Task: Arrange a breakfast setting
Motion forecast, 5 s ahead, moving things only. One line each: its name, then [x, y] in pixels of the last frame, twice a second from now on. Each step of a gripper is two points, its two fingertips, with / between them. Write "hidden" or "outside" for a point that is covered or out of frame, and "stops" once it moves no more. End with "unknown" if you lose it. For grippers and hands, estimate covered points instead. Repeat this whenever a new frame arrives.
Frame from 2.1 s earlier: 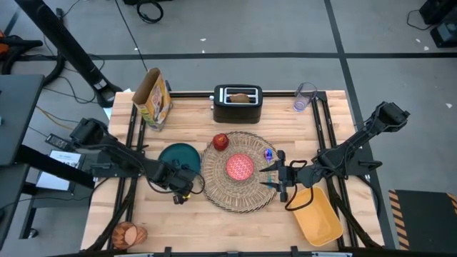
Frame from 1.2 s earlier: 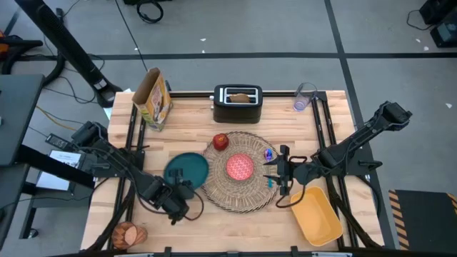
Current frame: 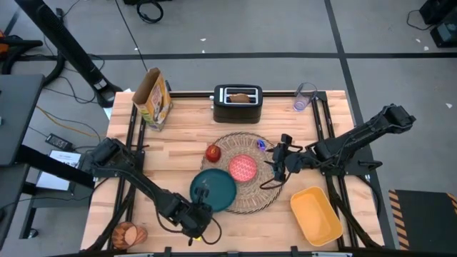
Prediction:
red apple: [213, 153] [214, 150] [215, 148] [217, 145] stops
robot's left gripper: [206, 210]/[206, 211] [199, 199]/[199, 200] [207, 217]/[207, 218] [197, 206]/[197, 207] [205, 211]/[205, 212] [202, 213]/[201, 219] [199, 184]/[199, 192] [201, 169]/[202, 176] [203, 144]/[204, 152] [204, 138]/[206, 146] [204, 137]/[206, 145]
robot's right gripper: [264, 161]/[266, 151] [265, 164]/[266, 154] [265, 165]/[266, 155] [265, 166]/[267, 156] [265, 166]/[267, 157] [267, 165]/[269, 154] [253, 160]/[256, 151] [265, 132]/[271, 123] [263, 100]/[270, 93] [246, 99]/[249, 91] [242, 99]/[244, 92]

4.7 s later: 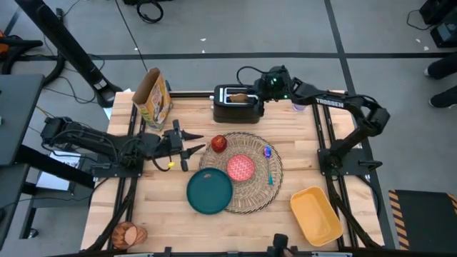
slice of toast: [240, 100] [240, 100] [239, 100] [231, 125] [220, 157] [212, 183] [210, 187] stops
robot's left gripper: [204, 137]/[206, 145] [204, 137]/[206, 145] [204, 138]/[206, 146] [197, 136]/[199, 144] [189, 131]/[191, 140] [187, 135]/[189, 144] [187, 141]/[188, 150] [187, 141]/[188, 150] [189, 144]/[189, 153] [190, 154]/[190, 163] [171, 200]/[169, 208]
robot's right gripper: [244, 101]/[246, 93] [239, 99]/[241, 92] [238, 98]/[238, 97] [240, 90]/[240, 89] [226, 139]/[226, 138] [210, 188]/[210, 187] [208, 193]/[208, 192] [208, 192]/[208, 189] [210, 199]/[209, 191] [216, 198]/[215, 187] [222, 189]/[222, 178]

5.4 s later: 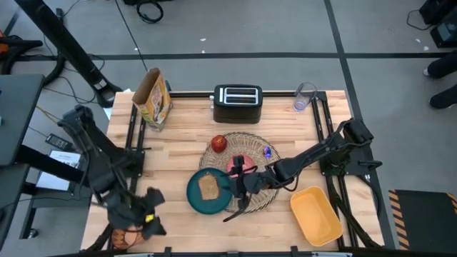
orange translucent cup: [129, 236] [129, 236] hidden hidden hidden hidden [136, 198] [168, 190] [182, 183] [189, 181] [190, 183]
robot's left gripper: [162, 230]/[165, 235] [134, 249]/[139, 253] [133, 232]/[140, 237] [131, 237]/[140, 242] [133, 239]/[139, 243] [135, 233]/[135, 234] [146, 211]/[146, 212] [164, 201]/[164, 202] [176, 194]/[176, 195] [184, 190]/[184, 191] [185, 189]/[184, 193]
robot's right gripper: [222, 187]/[221, 176] [219, 184]/[217, 173] [219, 184]/[217, 174] [219, 184]/[217, 174] [220, 185]/[218, 174] [223, 189]/[221, 179] [214, 196]/[211, 184] [194, 203]/[192, 185] [190, 198]/[187, 178] stops

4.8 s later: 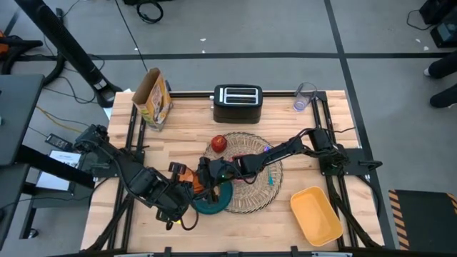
orange translucent cup: [189, 181] [191, 187] [231, 154] [248, 130] [251, 129] [251, 131] [251, 132] [255, 133] [258, 134] stops
robot's left gripper: [184, 190]/[184, 191] [177, 189]/[176, 199] [171, 178]/[171, 189] [188, 168]/[191, 176] [186, 160]/[188, 168] [191, 156]/[193, 163] [192, 152]/[194, 159] [192, 152]/[194, 159] [190, 148]/[193, 155] [189, 146]/[191, 153] [185, 144]/[188, 151]
robot's right gripper: [192, 196]/[190, 180] [194, 200]/[191, 183] [223, 171]/[225, 154] [243, 141]/[248, 128] [245, 144]/[248, 131] [246, 144]/[248, 132] [246, 146]/[248, 132] [249, 146]/[252, 131] [254, 149]/[256, 135] [257, 149]/[260, 134] [262, 152]/[265, 137]

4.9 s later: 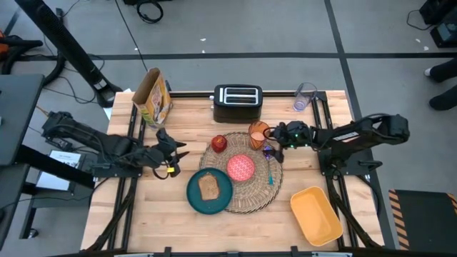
yellow panda cereal box: [153, 99] [153, 99] [153, 99] [153, 99] [155, 100] [153, 99] [153, 99] [154, 100] [155, 100] [160, 100] [167, 89]
robot's left gripper: [187, 145]/[190, 152] [180, 124]/[184, 130] [142, 86]/[154, 95] [122, 94]/[138, 98] [133, 93]/[149, 97] [127, 98]/[143, 101] [132, 102]/[147, 106] [143, 103]/[157, 107] [150, 107]/[163, 110] [156, 104]/[161, 106] [160, 90]/[162, 91]
robot's right gripper: [261, 151]/[264, 137] [270, 151]/[274, 136] [276, 147]/[279, 132] [278, 148]/[281, 133] [278, 149]/[282, 134] [279, 150]/[282, 135] [279, 150]/[282, 135] [279, 150]/[282, 136] [278, 150]/[281, 135] [274, 142]/[276, 126] [260, 149]/[261, 130]

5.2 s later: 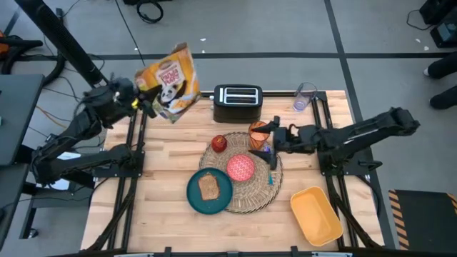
yellow panda cereal box: [170, 84] [175, 92] [184, 101] [198, 105] [210, 107] [219, 104] [237, 117] [262, 141] [277, 156] stops
robot's left gripper: [161, 85]/[162, 86] [156, 87]/[156, 88] [167, 102]/[167, 103] [184, 106]/[183, 107] [192, 107]/[192, 108] [188, 114]/[184, 123] [179, 133]/[175, 145] [193, 143]/[189, 154] [205, 149]/[204, 159] [209, 155]/[209, 164] [212, 153]/[212, 162]
robot's right gripper: [249, 150]/[252, 130] [230, 140]/[233, 122] [219, 134]/[220, 114] [225, 135]/[223, 114] [226, 129]/[225, 114] [235, 127]/[234, 113] [254, 135]/[252, 121] [285, 151]/[278, 139] [300, 163]/[292, 153] [298, 162]/[293, 152] [295, 159]/[291, 149]

